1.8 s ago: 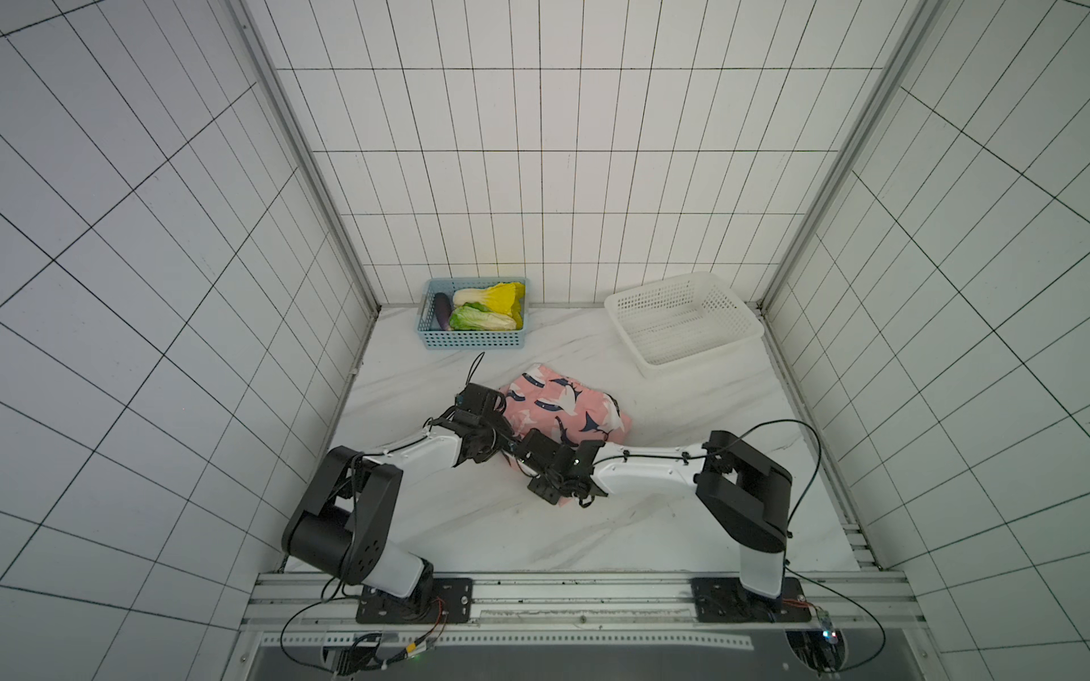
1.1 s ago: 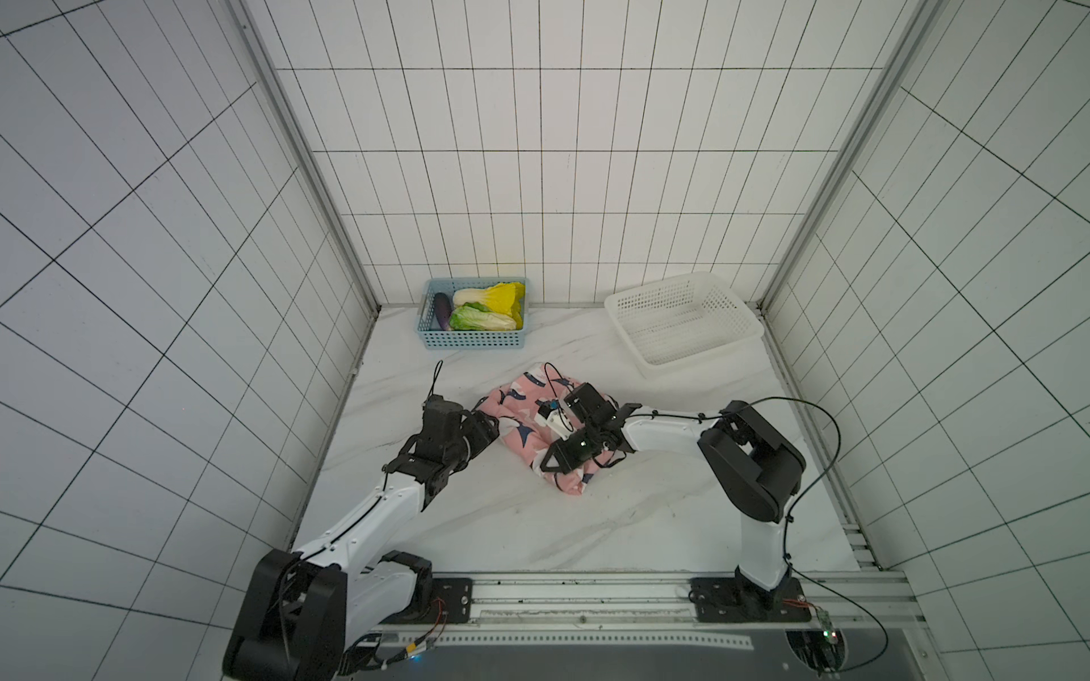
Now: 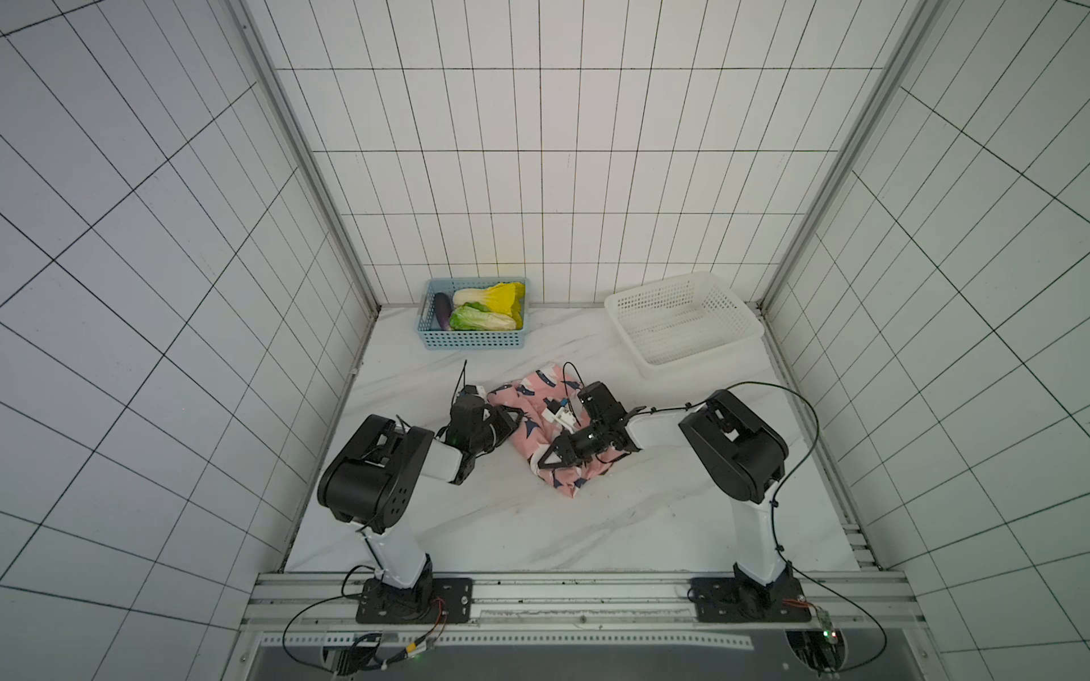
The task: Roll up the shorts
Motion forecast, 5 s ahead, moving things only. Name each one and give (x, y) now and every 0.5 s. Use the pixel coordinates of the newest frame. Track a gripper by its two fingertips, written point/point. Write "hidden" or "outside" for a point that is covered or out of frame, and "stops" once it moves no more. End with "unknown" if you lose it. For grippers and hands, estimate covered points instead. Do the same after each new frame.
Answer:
robot's left gripper: (514, 420)/(522, 412) (513, 420)/(515, 418) (508, 426)/(511, 424) (505, 425)/(507, 423) (504, 430)/(506, 428) (495, 433)/(511, 417) (480, 431)/(501, 411) (499, 433)/(520, 414) (517, 417)/(527, 408) (522, 412)/(523, 411) (511, 421)/(512, 420)
robot's right gripper: (539, 467)/(540, 467) (555, 472)/(566, 468) (566, 481)/(584, 467) (542, 473)/(562, 443) (528, 484)/(543, 453) (535, 468)/(537, 464) (546, 456)/(548, 455) (545, 458)/(547, 457) (546, 458)/(548, 457) (552, 456)/(563, 454) (552, 463)/(576, 440)

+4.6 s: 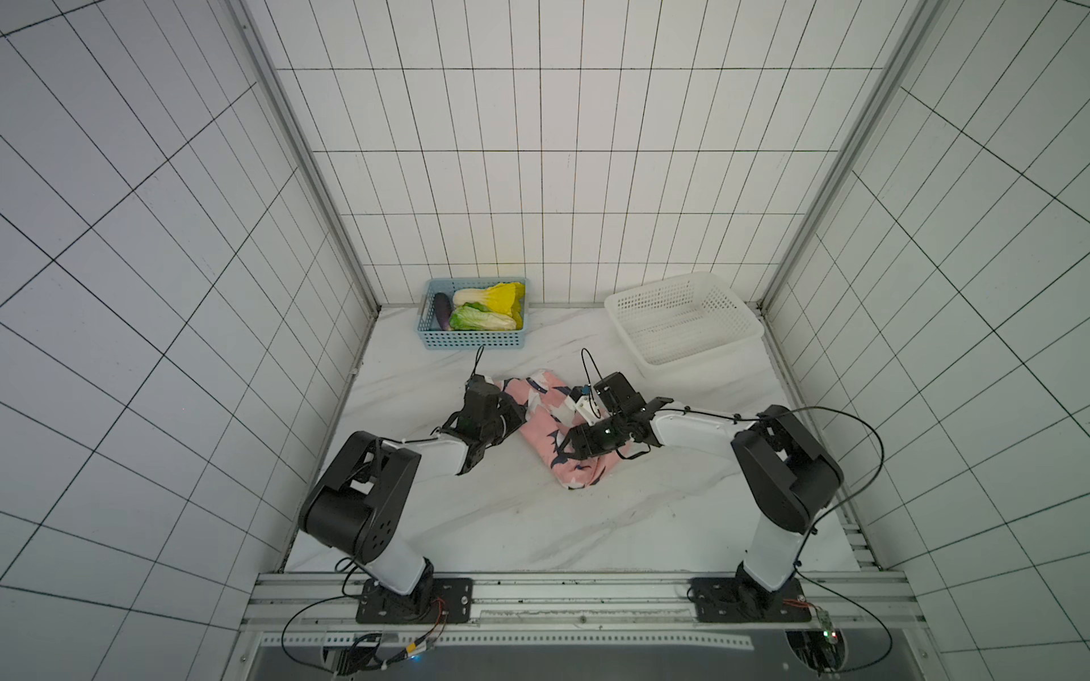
robot's left gripper: (521, 410)/(522, 409) (510, 423)/(511, 422) (511, 423)/(513, 422) (499, 425)/(517, 409) (489, 423)/(510, 404) (506, 427)/(526, 409) (523, 409)/(532, 400) (524, 409)/(525, 408) (519, 412)/(521, 411) stops
robot's right gripper: (559, 453)/(572, 450) (546, 469)/(569, 442) (536, 471)/(548, 452) (535, 459)/(538, 456) (549, 450)/(552, 449) (549, 451)/(551, 451) (549, 451)/(551, 451) (560, 456)/(568, 455) (577, 474)/(589, 468) (568, 452)/(589, 435) (534, 476)/(550, 450)

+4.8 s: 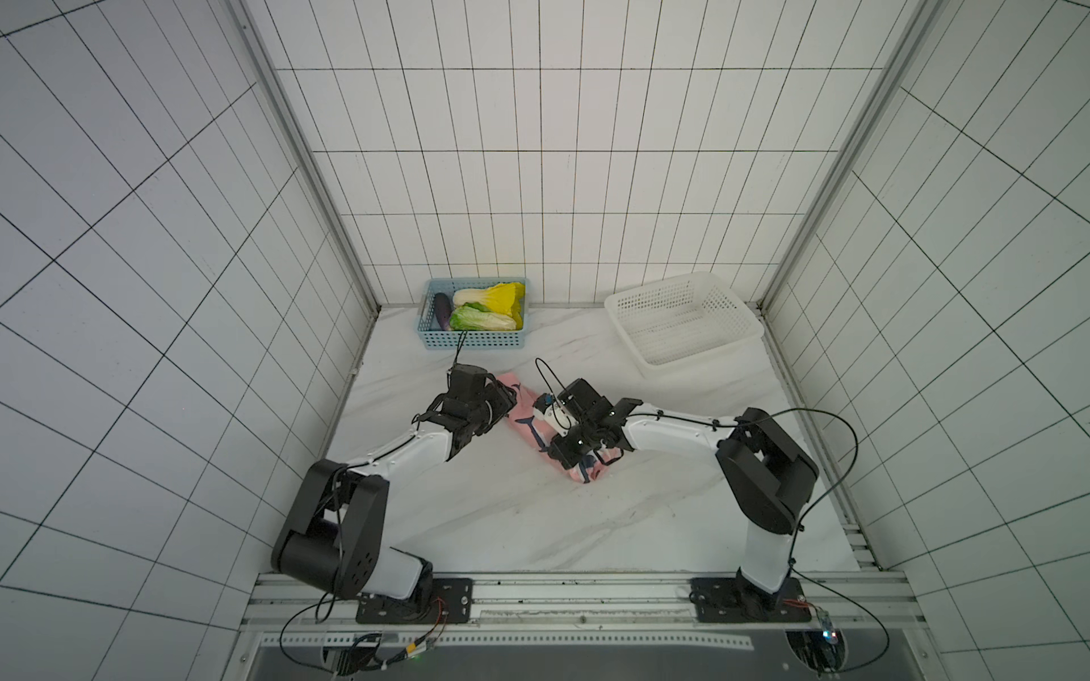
robot's left gripper: (514, 416)/(516, 415) (515, 417)/(516, 416) (511, 420)/(520, 412) (492, 405)/(509, 389) (500, 423)/(518, 408) (520, 415)/(538, 402) (526, 410)/(544, 398) (534, 413)/(554, 402) (550, 410)/(558, 408) stops
robot's right gripper: (541, 467)/(559, 443) (538, 470)/(552, 446) (546, 456)/(547, 454) (546, 454)/(547, 453) (551, 446)/(551, 446) (555, 439)/(556, 440) (556, 438)/(556, 439) (556, 438)/(557, 439) (557, 437)/(560, 440) (583, 411)/(597, 417) (574, 407)/(588, 415)

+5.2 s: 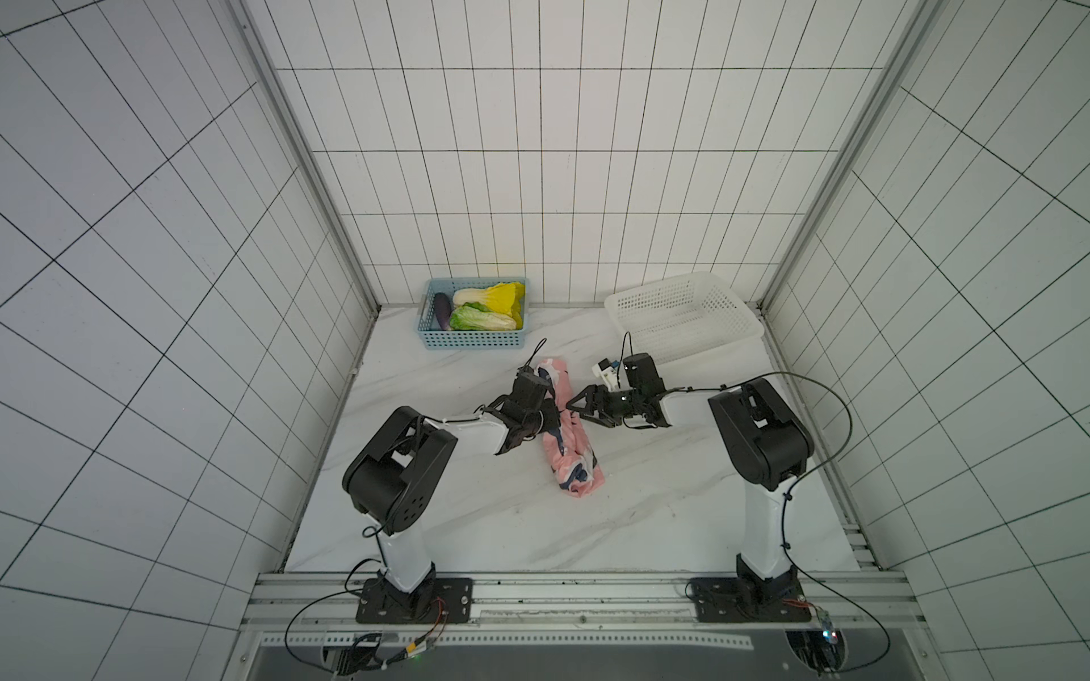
pink patterned shorts: (567, 429) (565, 432) (564, 425) (568, 404) (600, 345) (663, 297) (679, 306) (675, 315) stops
robot's left gripper: (551, 415)/(556, 414) (550, 418)/(556, 416) (540, 422)/(556, 418) (481, 406)/(505, 393) (472, 429)/(495, 413) (474, 429)/(495, 413) (473, 434)/(494, 418) (473, 437)/(493, 420) (470, 436)/(492, 417) (454, 399)/(489, 376) (390, 399)/(433, 383)
robot's right gripper: (566, 407)/(578, 415) (562, 419)/(567, 423) (560, 421)/(561, 421) (567, 394)/(567, 395) (610, 320)/(611, 321) (683, 280)/(683, 281) (689, 303)/(689, 304) (683, 301)/(683, 302) (676, 306)/(679, 324) (692, 278)/(710, 307) (739, 391)/(784, 406)

